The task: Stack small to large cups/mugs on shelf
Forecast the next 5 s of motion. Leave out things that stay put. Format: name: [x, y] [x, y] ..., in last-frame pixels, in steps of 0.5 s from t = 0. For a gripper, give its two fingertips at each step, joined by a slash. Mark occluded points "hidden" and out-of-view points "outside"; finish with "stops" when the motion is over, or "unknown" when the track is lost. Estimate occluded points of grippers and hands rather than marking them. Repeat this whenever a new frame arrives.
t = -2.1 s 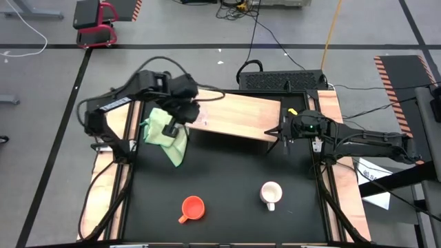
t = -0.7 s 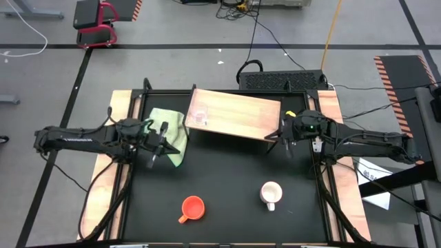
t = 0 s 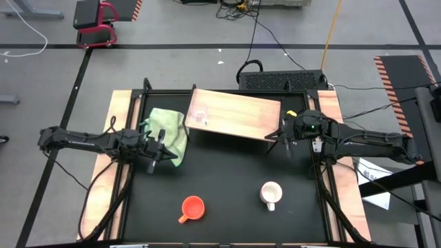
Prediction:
left gripper: [178, 156]/[177, 158] [178, 157]/[177, 158] [177, 157]/[177, 159] [177, 159]/[176, 161] [174, 165]/[173, 167] [175, 172]/[173, 175] [181, 183]/[178, 186] [191, 188]/[183, 197] [194, 190]/[185, 202] [193, 190]/[184, 203] [198, 193]/[189, 206]
right gripper: [265, 136]/[265, 138] [269, 143]/[269, 144] [273, 149]/[273, 151] [277, 156]/[277, 157] [277, 163]/[278, 165] [278, 168]/[278, 169] stops

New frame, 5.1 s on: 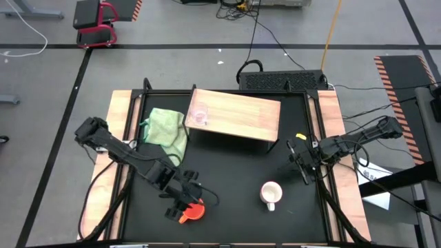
orange mug: [193, 208] [193, 208] [193, 208] [193, 208] [193, 208] [193, 208] [190, 207] [193, 199] [200, 181] [214, 158] [209, 152]
left gripper: [199, 194]/[190, 207] [201, 195]/[191, 207] [199, 194]/[189, 205] [200, 193]/[190, 205] [201, 193]/[192, 205] [198, 196]/[192, 205] [193, 199]/[191, 202] [195, 189]/[193, 192] [200, 168]/[198, 171] [210, 145]/[209, 147] [203, 139]/[202, 142]

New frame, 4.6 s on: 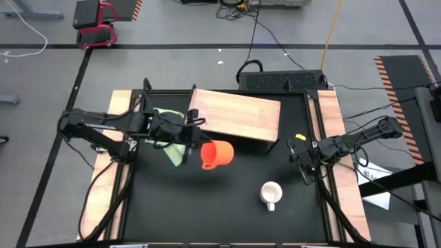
orange mug: [216, 154] [207, 152] [197, 151] [197, 141] [203, 125] [211, 108] [221, 100] [226, 99] [226, 103] [223, 110] [221, 114]
left gripper: [212, 140]/[211, 142] [200, 139]/[200, 142] [189, 139]/[188, 141] [188, 129]/[187, 131] [193, 112]/[193, 115] [202, 94]/[202, 97] [214, 87]/[214, 89] [221, 85]/[221, 87] [223, 89]/[222, 92] [222, 96]/[221, 99] [220, 101]/[220, 104]

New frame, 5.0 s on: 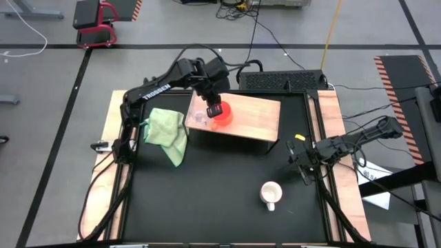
left gripper: [220, 101]/[220, 104] [219, 103]/[219, 106] [218, 105]/[218, 107] [219, 104]/[219, 107] [219, 102]/[220, 108] [218, 100]/[220, 108] [211, 91]/[214, 99] [198, 82]/[200, 88] [184, 83]/[185, 87] [177, 103]/[177, 105] [179, 125]/[179, 126]

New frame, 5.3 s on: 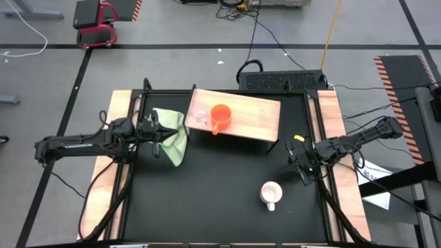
left gripper: [178, 131]/[178, 132] [178, 136]/[178, 138] [178, 141]/[178, 143] [178, 147]/[178, 148] stops
right gripper: [277, 170]/[278, 172] [277, 172]/[278, 174] [277, 175]/[279, 177] [278, 177]/[279, 179] [274, 186]/[275, 188] [267, 181]/[273, 189] [264, 180]/[271, 189] stops

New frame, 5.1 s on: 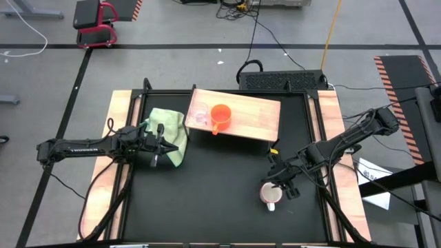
white patterned mug: [271, 194] [271, 193] [271, 190] [270, 188] [274, 186] [274, 186] [265, 177] [259, 156] [256, 135] [256, 126] [256, 121]
right gripper: [262, 180]/[271, 187] [263, 180]/[268, 184] [264, 178]/[266, 181] [265, 175]/[267, 178] [273, 173]/[274, 175] [274, 172]/[276, 174] [268, 163]/[269, 165] [262, 141]/[263, 143] [257, 120]/[259, 123] [255, 113]/[257, 116] [254, 109]/[256, 112]

